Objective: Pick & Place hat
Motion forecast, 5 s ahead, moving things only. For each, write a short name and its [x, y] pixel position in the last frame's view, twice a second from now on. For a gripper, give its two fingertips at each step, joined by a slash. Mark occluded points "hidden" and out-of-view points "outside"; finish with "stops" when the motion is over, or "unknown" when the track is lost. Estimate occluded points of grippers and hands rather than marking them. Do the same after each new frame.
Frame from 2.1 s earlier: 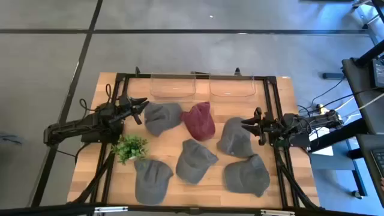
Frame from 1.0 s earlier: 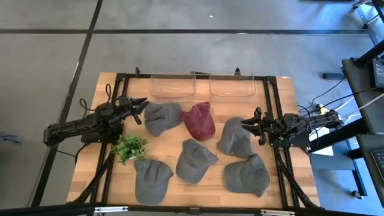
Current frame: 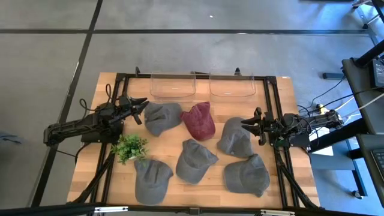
gray baseball cap: [236, 139] [236, 139] [236, 139] [236, 139] [236, 139] [236, 139] [236, 138] [235, 138] [234, 138] [231, 136] [237, 109]
robot's right gripper: [242, 126]/[241, 122] [242, 123]/[242, 120] [244, 114]/[244, 110] [245, 110]/[248, 103] [244, 105]/[249, 96] [226, 138]/[228, 126] [233, 159]/[234, 148] [233, 158]/[233, 150] [233, 154]/[233, 154] [234, 146]/[234, 145] [242, 102]/[242, 101]

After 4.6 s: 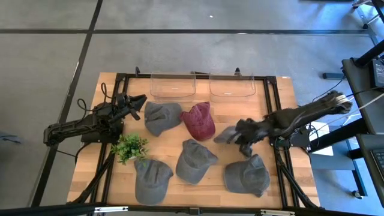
gray baseball cap: [230, 135] [239, 103] [248, 70] [231, 72] [223, 76] [217, 80] stops
robot's right gripper: [236, 142]/[236, 142] [247, 87]/[247, 87] [253, 66]/[254, 66] [236, 68]/[237, 68] [221, 72]/[221, 72] [217, 75]/[217, 75] [214, 71]/[218, 69] [215, 72]/[219, 68] [225, 134]/[227, 132] [249, 167]/[255, 167] [263, 174]/[270, 173]

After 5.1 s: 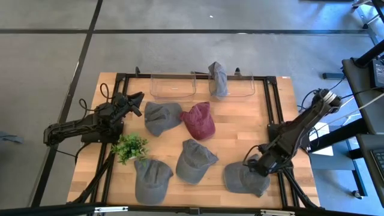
gray baseball cap: [248, 176] [248, 176] [248, 177] [243, 172] [236, 144] [237, 113] [229, 108] [222, 112] [220, 113] [217, 113] [217, 113]
robot's left gripper: [143, 93]/[144, 94] [143, 93]/[145, 94] [143, 93]/[144, 94] [143, 93]/[144, 94] [143, 93]/[144, 94] [143, 93]/[144, 94] [143, 92]/[144, 93] [149, 97]/[149, 99] [159, 94]/[160, 96] [185, 98]/[185, 101] [203, 104]/[202, 107]
robot's right gripper: [262, 174]/[270, 174] [261, 170]/[268, 170] [256, 171]/[261, 169] [255, 165]/[256, 165] [242, 134]/[242, 134] [240, 103]/[240, 103] [246, 96]/[246, 96] [221, 116]/[221, 115] [224, 116]/[224, 116] [228, 104]/[228, 103] [228, 102]/[228, 102]

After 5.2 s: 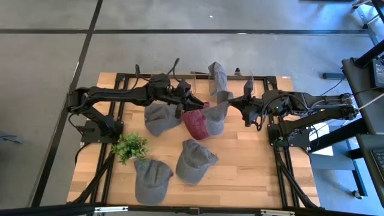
gray baseball cap: [217, 113] [216, 114] [215, 110] [215, 111] [214, 113] [213, 116] [207, 115] [204, 123] [209, 117] [214, 110] [214, 115]
robot's left gripper: [204, 105]/[203, 107] [204, 102]/[203, 105] [205, 103]/[203, 108] [205, 105]/[203, 110] [204, 107]/[204, 107] [204, 107]/[204, 107] [202, 109]/[202, 109] [201, 121]/[201, 121] [206, 103]/[206, 103] [209, 113]/[209, 113] [204, 118]/[204, 118]
robot's right gripper: [228, 102]/[228, 102] [227, 102]/[227, 102] [227, 99]/[227, 98] [226, 99]/[226, 99] [223, 101]/[223, 100] [224, 102]/[224, 100] [225, 102]/[229, 95] [216, 112]/[220, 108] [223, 100]/[227, 95] [223, 97]/[228, 92] [218, 108]/[223, 103]

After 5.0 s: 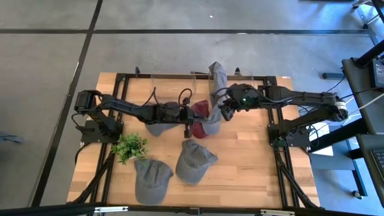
gray baseball cap: [214, 115] [214, 116] [214, 116] [214, 116] [218, 108] [227, 80] [227, 80] [226, 79] stops
robot's left gripper: [204, 118]/[204, 118] [204, 119]/[204, 119] [204, 119]/[204, 119] [204, 118]/[204, 119] [198, 101]/[199, 105] [194, 99]/[195, 103] stops
robot's right gripper: [218, 108]/[223, 103] [215, 110]/[220, 108] [215, 111]/[220, 109] [218, 108]/[218, 108] [221, 101]/[221, 101] [243, 68]/[243, 68] [238, 68]/[238, 67] [232, 72]/[233, 72] [229, 79]/[229, 79] [224, 79]/[224, 79] [222, 80]/[226, 77]

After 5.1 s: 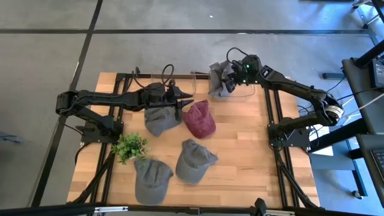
robot's left gripper: [193, 97]/[194, 100] [191, 98]/[192, 102] [191, 99]/[192, 103] [189, 101]/[190, 105] [183, 109]/[183, 113] [190, 115]/[191, 121] [191, 112]/[193, 120] [186, 112]/[188, 119] [187, 118]/[188, 121] stops
robot's right gripper: [222, 80]/[226, 76] [218, 81]/[223, 76] [219, 82]/[224, 77] [219, 78]/[223, 72] [216, 94]/[218, 86] [213, 98]/[217, 90] [214, 101]/[218, 93] stops

